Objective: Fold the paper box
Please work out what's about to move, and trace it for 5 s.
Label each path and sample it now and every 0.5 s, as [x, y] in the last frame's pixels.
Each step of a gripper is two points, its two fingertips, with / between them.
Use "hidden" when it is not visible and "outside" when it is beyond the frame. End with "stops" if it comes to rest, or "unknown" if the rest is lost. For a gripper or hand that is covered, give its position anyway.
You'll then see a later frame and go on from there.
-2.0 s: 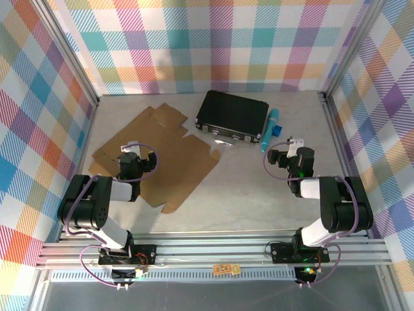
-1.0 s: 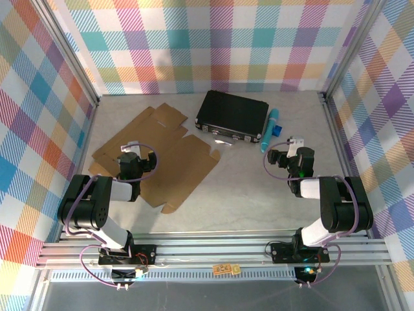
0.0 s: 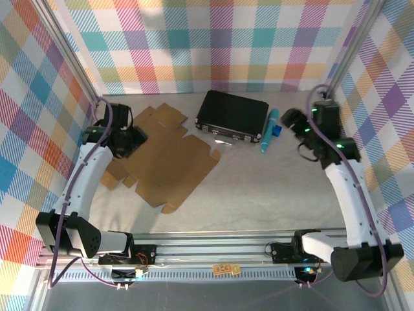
brown cardboard box blank: [156, 157] [156, 157] [156, 159] [156, 160] [156, 160] [157, 143] [161, 122] [168, 116] [174, 109] [168, 90] [143, 64]
robot's left gripper: [133, 147]/[142, 139] [139, 171]/[145, 167] [148, 187]/[152, 185] [148, 187]/[152, 185] [147, 187]/[152, 185] [136, 148]/[148, 143] [132, 122]/[145, 111] [158, 128]/[165, 105] [174, 108]/[175, 87] [168, 87]/[168, 86] [146, 28]/[146, 28]
robot's right gripper: [287, 117]/[302, 131] [225, 173]/[238, 181] [215, 149]/[228, 156] [211, 153]/[223, 155] [212, 157]/[216, 158] [209, 138]/[210, 138] [198, 99]/[199, 99] [197, 84]/[197, 84] [197, 85]/[197, 85] [199, 81]/[201, 91] [249, 83]/[258, 92]

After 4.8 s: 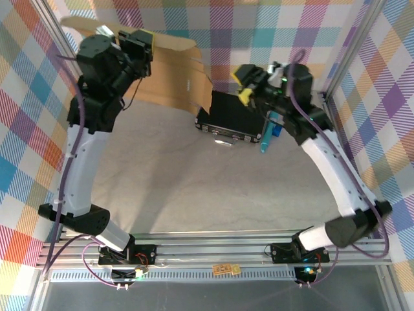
brown cardboard box blank: [153, 67] [127, 60] [137, 62] [148, 68] [164, 66] [202, 52] [223, 59] [227, 67] [229, 70] [222, 84] [209, 106]
robot's left gripper: [152, 35]/[152, 35] [143, 44]/[143, 44] [156, 42]/[156, 42] [159, 45]/[159, 45] [168, 53]/[170, 45] [140, 115]/[143, 97] [186, 118]/[189, 104] [198, 118]/[198, 107] [204, 109]/[202, 99] [201, 107]/[201, 107] [168, 120]/[168, 120]
robot's right gripper: [233, 73]/[237, 89] [247, 91]/[261, 94] [210, 116]/[227, 107] [187, 78]/[206, 61] [189, 62]/[190, 61] [235, 53]/[236, 53] [251, 58]/[252, 58] [257, 56]/[257, 57] [256, 59]/[257, 60] [267, 65]/[268, 67] [267, 117]/[277, 130]

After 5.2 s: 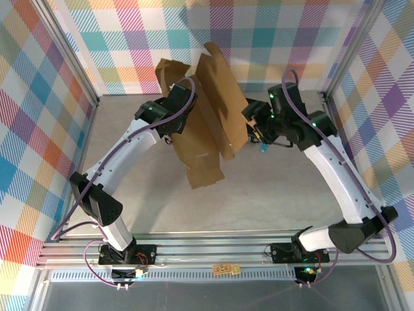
brown cardboard box blank: [203, 115] [192, 135] [189, 137] [191, 141] [194, 146] [194, 148] [194, 147] [195, 145] [194, 144] stops
robot's left gripper: [168, 116]/[168, 116] [162, 105]/[163, 106] [174, 109]/[174, 110] [183, 112]/[184, 112] [188, 113]/[188, 113] [159, 105]/[180, 98] [171, 127]/[174, 111] [172, 110]/[172, 110] stops
robot's right gripper: [246, 115]/[256, 129] [281, 112]/[300, 132] [245, 91]/[256, 109] [208, 89]/[214, 107] [205, 97]/[207, 102] [213, 101]/[213, 102] [220, 99]/[220, 99] [223, 104]/[223, 105] [209, 101]/[210, 113] [197, 107]/[198, 114] [194, 105]/[195, 111]

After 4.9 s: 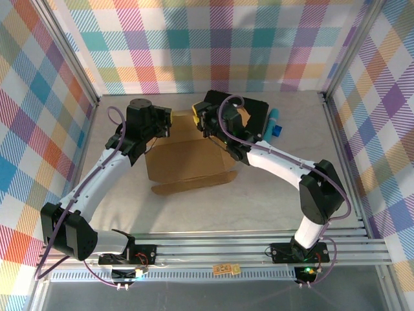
brown cardboard box blank: [191, 143] [191, 143] [194, 145] [194, 145] [194, 146] [197, 144] [211, 137] [211, 142] [211, 147] [212, 152] [204, 160]
robot's left gripper: [171, 113]/[171, 112] [171, 116]/[171, 115] [152, 121]/[152, 106] [151, 122]/[152, 112] [159, 122]/[161, 116] [147, 127]/[154, 115] [147, 175]/[150, 172] [155, 162]/[156, 159] [168, 151]/[168, 150] [176, 155]/[176, 153] [158, 167]/[167, 161]
robot's right gripper: [195, 105]/[195, 111] [194, 110]/[194, 111] [197, 112]/[197, 112] [196, 109]/[196, 109] [195, 109]/[195, 110] [199, 113]/[199, 114] [215, 99]/[215, 100] [219, 106]/[219, 106] [217, 109]/[217, 110] [214, 106]/[214, 106] [211, 108]/[211, 109]

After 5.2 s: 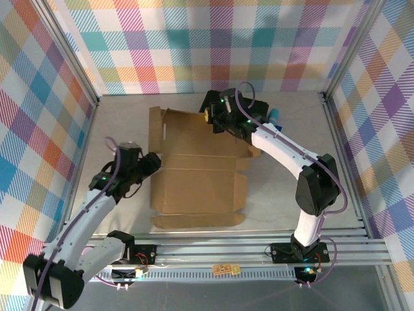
brown cardboard box blank: [199, 165] [186, 162] [199, 147] [212, 158] [221, 165] [225, 167] [226, 167] [228, 168] [232, 170] [239, 174] [240, 175]
robot's left gripper: [144, 168]/[155, 160] [129, 174]/[140, 164] [130, 174]/[141, 164] [130, 157]/[139, 145] [139, 157]/[145, 148] [154, 161]/[159, 159] [165, 161]/[171, 161] [168, 164]/[174, 164] [170, 165]/[177, 166] [172, 166]/[179, 167] [175, 161]/[183, 162]
robot's right gripper: [206, 114]/[206, 115] [189, 112]/[190, 113] [203, 108]/[203, 108] [213, 123]/[213, 124] [223, 130]/[223, 130] [228, 135]/[228, 135] [226, 133]/[226, 134] [227, 136]/[227, 137] [233, 137]/[233, 138] [242, 137]/[242, 138] [243, 137]/[243, 138]

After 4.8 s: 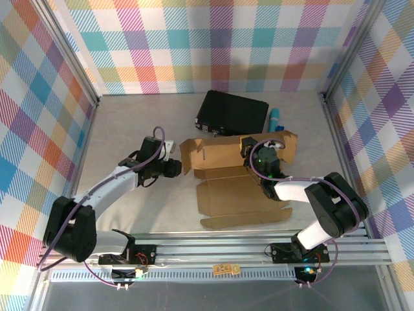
brown cardboard box blank: [240, 176] [240, 172] [241, 171] [237, 162] [236, 159] [235, 158] [214, 153] [189, 146] [176, 143] [172, 143] [171, 142]
robot's left gripper: [172, 166]/[180, 167] [178, 154]/[185, 155] [180, 153]/[187, 155] [172, 145]/[180, 146] [169, 153]/[176, 153] [151, 141]/[158, 140] [176, 151]/[181, 151] [142, 155]/[149, 153] [107, 175]/[116, 169] [101, 184]/[110, 178] [111, 177]/[117, 173]
robot's right gripper: [242, 138]/[242, 138] [243, 131]/[243, 132] [239, 133]/[239, 134] [238, 122]/[237, 122] [237, 121]/[236, 122] [236, 119]/[236, 120] [233, 118]/[233, 118] [189, 107]/[189, 107] [152, 114]/[152, 114] [158, 115]/[158, 115] [158, 113]/[158, 113]

